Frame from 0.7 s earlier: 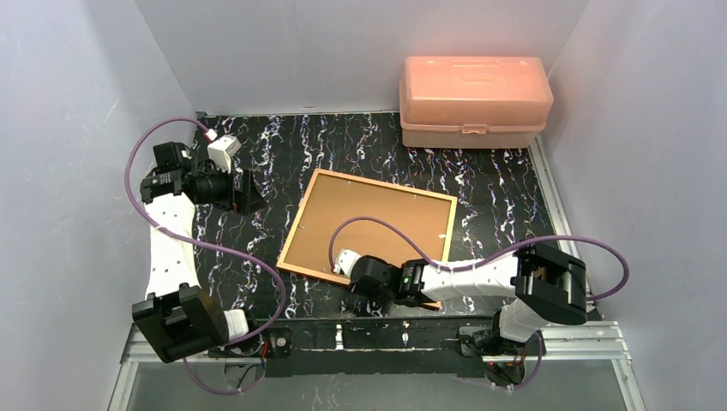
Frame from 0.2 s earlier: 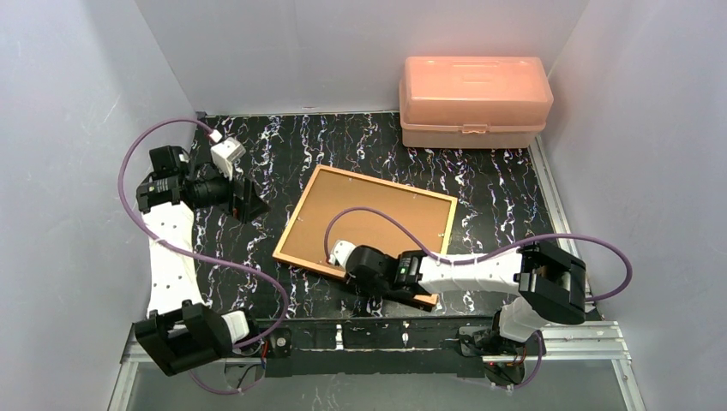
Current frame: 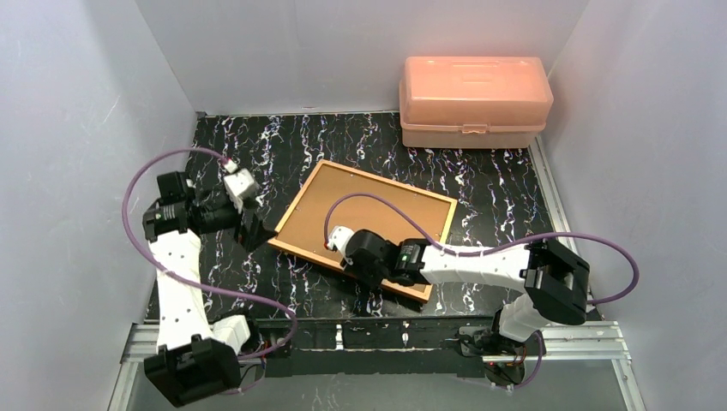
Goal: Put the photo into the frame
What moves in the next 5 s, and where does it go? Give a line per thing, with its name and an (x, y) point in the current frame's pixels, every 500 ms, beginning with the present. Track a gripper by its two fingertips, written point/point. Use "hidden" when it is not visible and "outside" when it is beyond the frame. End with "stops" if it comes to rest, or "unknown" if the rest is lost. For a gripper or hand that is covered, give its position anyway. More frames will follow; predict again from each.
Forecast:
wooden picture frame with photo: (369, 224) (363, 218) (358, 213) (358, 212) (350, 211) (346, 210) (331, 199) (331, 181) (339, 187) (343, 206) (348, 218)
robot's left gripper: (259, 203)/(278, 231) (285, 225)/(284, 263) (299, 212)/(291, 240) (299, 213)/(296, 220) (291, 203)/(290, 211) (291, 205)/(290, 214) (263, 157)/(280, 195) (216, 161)/(244, 173) (221, 190)/(248, 194) (225, 204)/(252, 205) (242, 209)/(270, 215)
robot's right gripper: (361, 276)/(363, 271) (346, 256)/(349, 252) (344, 253)/(347, 249) (335, 246)/(350, 225) (339, 256)/(351, 224) (354, 232)/(359, 218) (338, 209)/(342, 200) (330, 151)/(337, 147) (367, 151)/(373, 151) (392, 203)/(398, 205) (399, 203)/(409, 206)

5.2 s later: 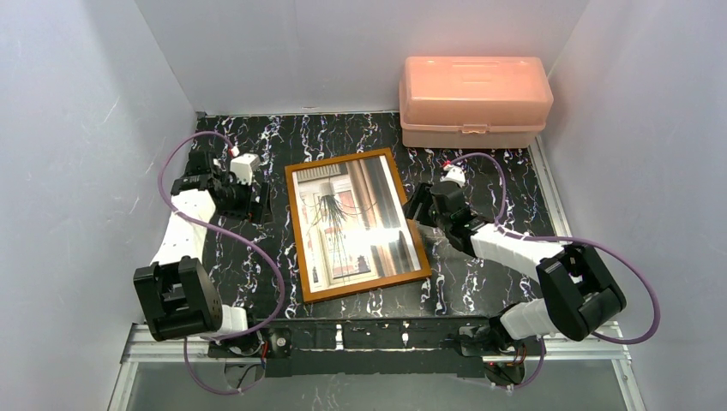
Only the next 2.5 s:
robot's left gripper: (245, 213)/(273, 219) (254, 223)/(283, 225) (251, 216)/(280, 217) (246, 206)/(275, 203) (251, 203)/(281, 204) (252, 203)/(282, 204)
robot's right gripper: (405, 206)/(425, 211) (457, 196)/(486, 207) (496, 197)/(524, 211) (493, 206)/(522, 216) (478, 206)/(508, 211) (477, 202)/(507, 206)

